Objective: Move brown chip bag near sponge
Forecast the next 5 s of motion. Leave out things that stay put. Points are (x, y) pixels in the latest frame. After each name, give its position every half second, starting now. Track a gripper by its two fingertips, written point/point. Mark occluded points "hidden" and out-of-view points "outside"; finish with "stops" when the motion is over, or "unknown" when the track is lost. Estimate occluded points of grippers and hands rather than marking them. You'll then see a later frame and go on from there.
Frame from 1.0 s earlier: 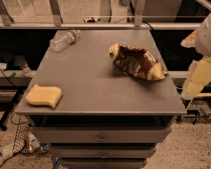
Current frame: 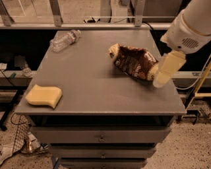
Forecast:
brown chip bag: (137, 63) (137, 63) (137, 63) (137, 62) (138, 61) (139, 60) (131, 61) (119, 62) (117, 63) (100, 61) (86, 60)
robot gripper: (158, 85)/(162, 40) (127, 72)/(134, 33) (113, 69)/(119, 33) (108, 66)/(112, 36) (113, 61)/(116, 42) (118, 56)/(120, 48) (114, 54)/(116, 49) (104, 53)/(105, 49) (103, 53)/(104, 49) (86, 52)/(88, 48) (72, 52)/(74, 47)

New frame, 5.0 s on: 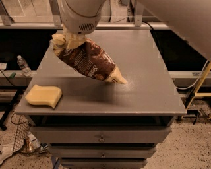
brown chip bag: (86, 60) (78, 63) (71, 66) (65, 69) (61, 73) (61, 73) (61, 73) (61, 74) stops
robot gripper: (72, 52)/(74, 47) (62, 57)/(64, 52) (53, 62)/(55, 57) (45, 69)/(46, 64) (40, 76)/(42, 69) (39, 76)/(41, 69) (42, 79)/(37, 64) (46, 84)/(29, 55) (50, 89)/(22, 47) (71, 87)/(47, 46) (93, 85)/(72, 46)

